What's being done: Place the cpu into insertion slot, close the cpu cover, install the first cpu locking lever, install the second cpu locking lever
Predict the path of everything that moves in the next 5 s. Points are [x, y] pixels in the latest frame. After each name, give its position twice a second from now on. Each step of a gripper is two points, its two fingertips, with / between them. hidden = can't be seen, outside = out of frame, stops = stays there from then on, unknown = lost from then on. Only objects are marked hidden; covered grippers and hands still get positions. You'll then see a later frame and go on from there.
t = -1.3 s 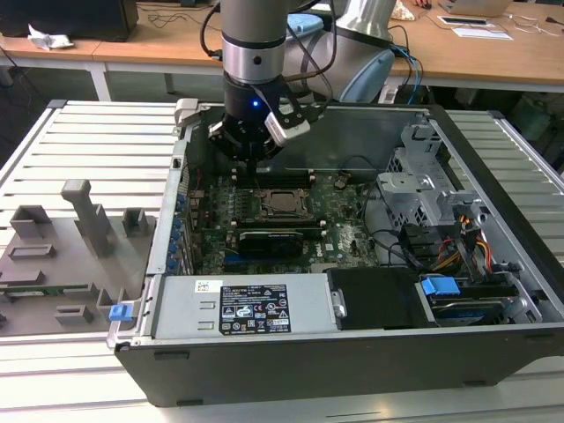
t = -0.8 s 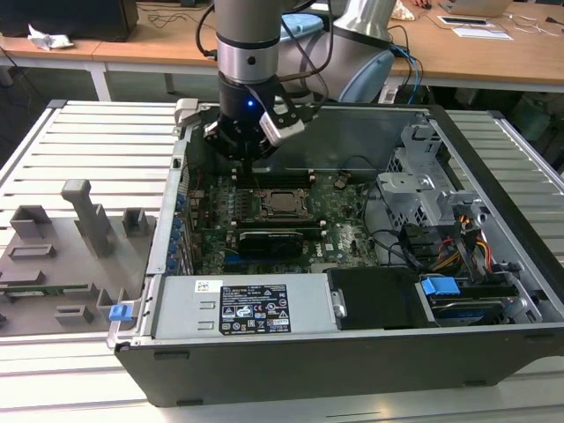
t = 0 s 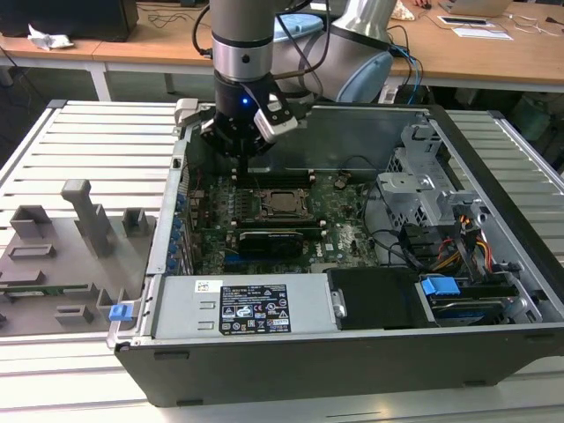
gripper: [243, 174]/[243, 174] [243, 172]/[243, 172] [243, 170]/[242, 170] [245, 170]/[244, 170] [247, 170]/[246, 170] [249, 170]/[248, 170] [251, 170]/[251, 170] [253, 170]/[253, 170] [255, 171]/[254, 171] stops

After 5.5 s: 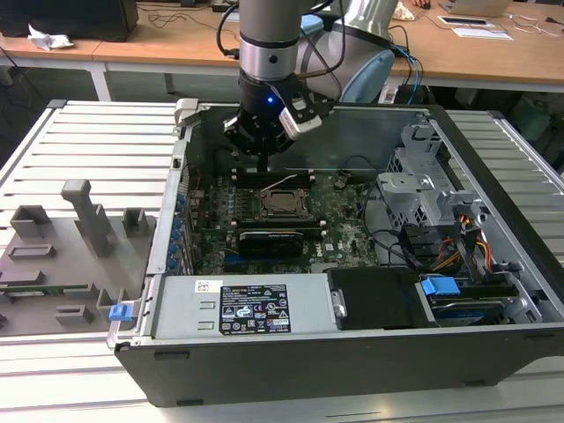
gripper: [262, 171]/[261, 171] [269, 172]/[268, 172] [274, 172]/[274, 172] [276, 174]/[276, 174] [276, 176]/[276, 176] [276, 177]/[276, 177] [276, 178]/[276, 178] [279, 177]/[278, 177] [279, 177]/[279, 177] stops

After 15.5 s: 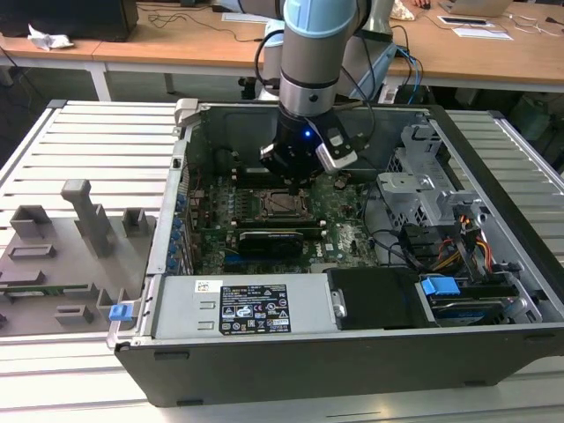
gripper: [294, 193]/[294, 193] [295, 184]/[295, 184] [296, 188]/[295, 188] [296, 190]/[296, 190] [296, 192]/[296, 192] [297, 192]/[296, 192] [297, 190]/[297, 190] [298, 194]/[297, 194] [298, 197]/[297, 197] [297, 203]/[297, 203] [297, 205]/[297, 205]

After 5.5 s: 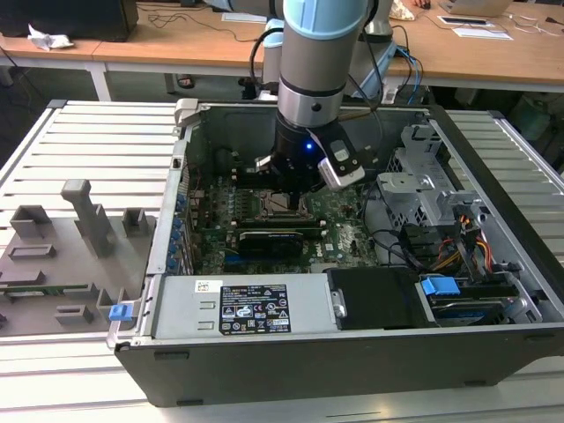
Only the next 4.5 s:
gripper: [293, 207]/[292, 207] [286, 208]/[286, 208] [279, 209]/[278, 209] [276, 211]/[275, 211] [276, 211]/[275, 211] [275, 214]/[275, 214] [271, 214]/[271, 214] [268, 215]/[268, 215] [265, 215]/[264, 215] [263, 216]/[263, 216]

